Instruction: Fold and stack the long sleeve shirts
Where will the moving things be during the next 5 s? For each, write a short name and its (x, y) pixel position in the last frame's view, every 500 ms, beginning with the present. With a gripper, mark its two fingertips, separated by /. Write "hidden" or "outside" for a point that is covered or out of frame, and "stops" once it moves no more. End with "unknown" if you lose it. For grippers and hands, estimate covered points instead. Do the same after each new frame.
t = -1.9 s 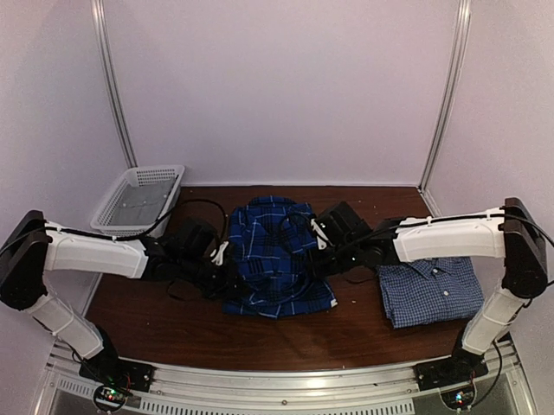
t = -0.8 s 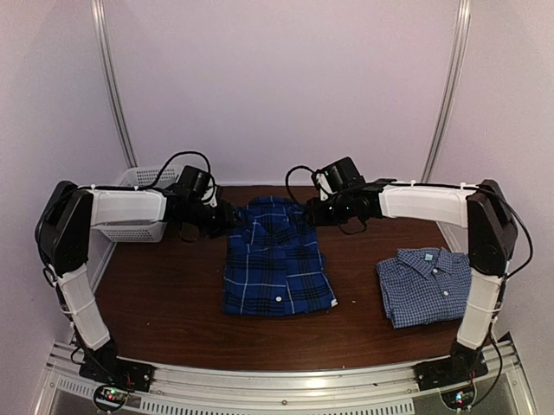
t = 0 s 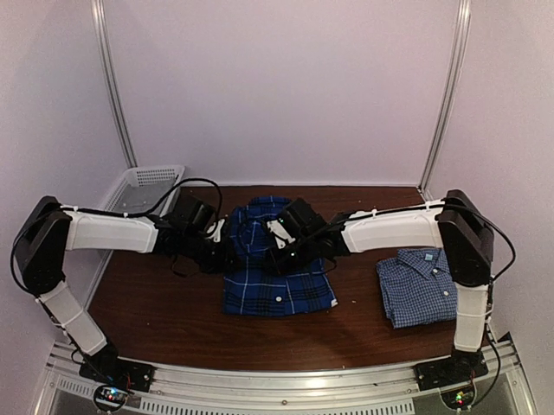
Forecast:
robot's left gripper: (242, 267)/(243, 266) (240, 257)/(240, 257) (238, 253)/(240, 253) (247, 244)/(249, 244) (235, 298)/(238, 297) (231, 305)/(233, 304) (228, 301)/(231, 300) (228, 312)/(230, 312) (216, 320)/(220, 320) (217, 318)/(223, 316) (221, 321)/(228, 319)
robot's right gripper: (265, 269)/(273, 267) (278, 251)/(289, 250) (284, 252)/(295, 250) (286, 244)/(298, 242) (300, 256)/(312, 254) (315, 274)/(325, 273) (311, 267)/(321, 265) (319, 306)/(329, 303) (322, 305)/(335, 303) (330, 313)/(342, 313) (326, 311)/(337, 311)

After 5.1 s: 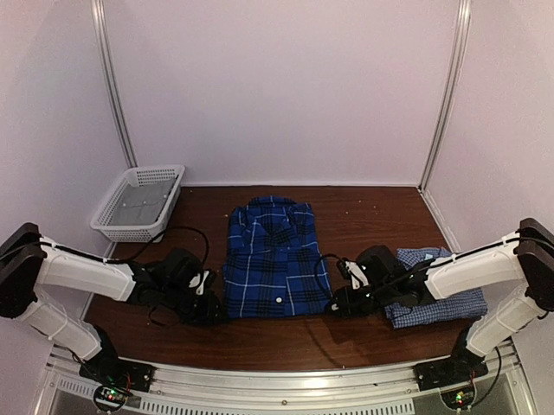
dark blue plaid shirt: (274, 261) (274, 261) (274, 261) (274, 266) (272, 251) (270, 242) (272, 254) (276, 280) (275, 273) stops
robot's left gripper: (222, 321)/(229, 319) (225, 319)/(231, 317) (226, 317)/(226, 317) (225, 320)/(225, 320) (223, 296)/(223, 296) (232, 217)/(232, 217) (234, 243)/(234, 243) (226, 251)/(226, 251) (215, 236)/(227, 230) (246, 249)/(249, 248) (251, 252)/(254, 251)
robot's right gripper: (325, 310)/(336, 310) (324, 311)/(333, 311) (326, 311)/(327, 311) (330, 311)/(330, 311) (329, 282)/(329, 282) (307, 207)/(307, 207) (311, 242)/(311, 242) (323, 244)/(323, 244) (325, 231)/(335, 235) (285, 243)/(293, 243) (290, 248)/(297, 248)

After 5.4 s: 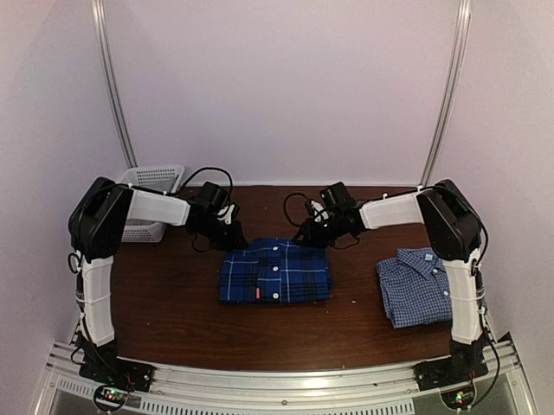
dark blue plaid shirt: (274, 271) (274, 271) (274, 271) (274, 271) (274, 271) (274, 271) (275, 271) (276, 271) (276, 272) (269, 273) (248, 271)
robot's left gripper: (243, 247)/(246, 246) (229, 240)/(233, 239) (219, 228)/(225, 227) (212, 263)/(219, 261) (211, 267)/(219, 263) (216, 277)/(227, 272) (226, 284)/(236, 281) (232, 284)/(235, 283) (234, 284)/(235, 283) (227, 283)/(227, 283) (202, 262)/(203, 262)
robot's right gripper: (296, 241)/(303, 243) (303, 239)/(311, 242) (318, 223)/(328, 224) (308, 281)/(318, 280) (318, 303)/(327, 303) (322, 295)/(332, 294) (310, 268)/(321, 268) (313, 267)/(324, 267) (316, 277)/(325, 277) (315, 279)/(326, 278) (282, 264)/(293, 262)

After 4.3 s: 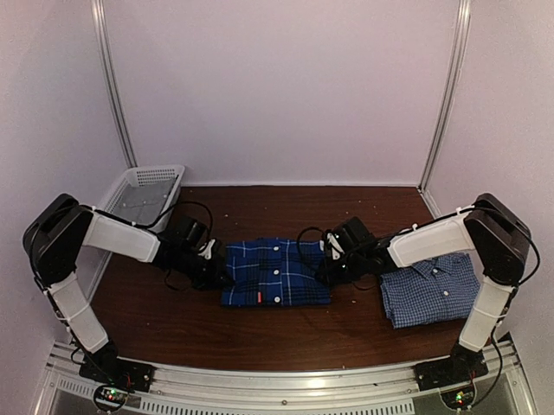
dark blue plaid shirt: (276, 272) (255, 276) (232, 261) (210, 242) (208, 240) (236, 249) (270, 262) (270, 262) (270, 262) (270, 259) (271, 254)
robot's left gripper: (233, 284)/(233, 284) (209, 274)/(209, 274) (199, 243)/(199, 243) (207, 215)/(208, 215) (219, 214)/(219, 214) (256, 226)/(257, 226) (304, 246)/(320, 243) (220, 245)/(235, 239) (216, 272)/(231, 265) (235, 278)/(241, 273) (241, 244)/(243, 243)
robot's right gripper: (316, 278)/(326, 277) (298, 267)/(310, 265) (253, 276)/(263, 275) (204, 268)/(213, 270) (216, 271)/(227, 274) (264, 220)/(278, 224) (319, 225)/(337, 232) (308, 257)/(328, 260) (299, 265)/(319, 263) (298, 267)/(308, 265) (298, 252)/(299, 252)

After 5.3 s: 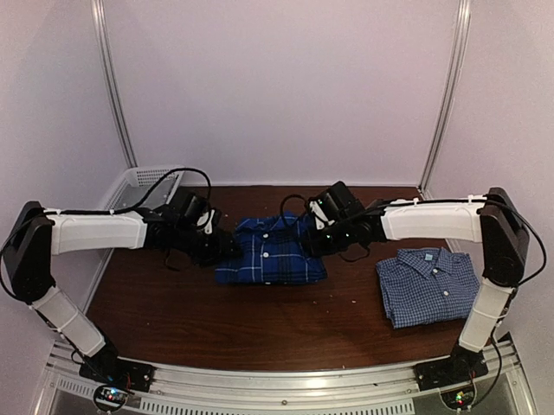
dark blue plaid shirt: (272, 251) (282, 271) (282, 271) (288, 269) (290, 268) (290, 268) (290, 268) (290, 268) (272, 269) (246, 267) (218, 262)
robot's left gripper: (226, 260)/(241, 254) (219, 264)/(230, 261) (244, 259)/(250, 258) (248, 270)/(254, 268) (247, 275)/(252, 273) (246, 273)/(252, 272) (230, 276)/(244, 273) (237, 283)/(249, 280) (245, 282)/(245, 282) (190, 273)/(190, 273) (169, 265)/(178, 264)
robot's right gripper: (305, 249)/(307, 249) (324, 257)/(336, 256) (311, 243)/(318, 242) (317, 243)/(326, 245) (327, 235)/(336, 238) (328, 238)/(338, 241) (339, 228)/(353, 231) (350, 219)/(365, 222) (352, 226)/(367, 228) (351, 236)/(366, 238) (353, 238)/(371, 240)

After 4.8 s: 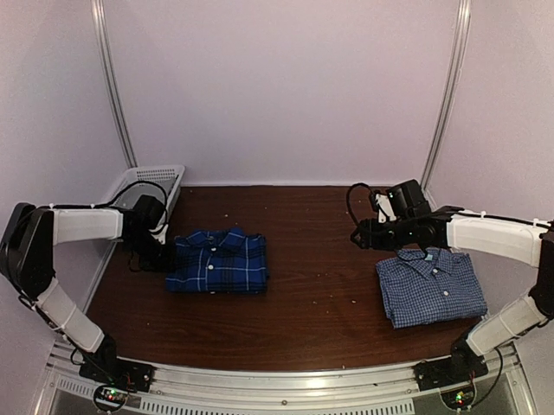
light blue gingham shirt: (430, 287) (430, 287) (430, 287) (430, 287) (425, 286) (401, 287) (363, 294) (347, 302) (334, 309) (334, 309) (333, 292)
robot's left gripper: (173, 270)/(174, 270) (164, 245)/(186, 242) (192, 230)/(215, 228) (209, 235)/(231, 233) (211, 235)/(233, 233) (213, 238)/(235, 236) (233, 252)/(254, 252) (263, 293)/(285, 301) (256, 277)/(281, 284) (240, 257)/(265, 258) (233, 254)/(258, 254)
robot's right gripper: (351, 238)/(367, 240) (366, 222)/(396, 228) (425, 231)/(453, 248) (464, 251)/(485, 276) (455, 266)/(470, 293) (432, 256)/(444, 283) (387, 264)/(399, 292) (371, 271)/(390, 296) (348, 293)/(380, 297) (330, 370)/(364, 358) (321, 341)/(356, 338)

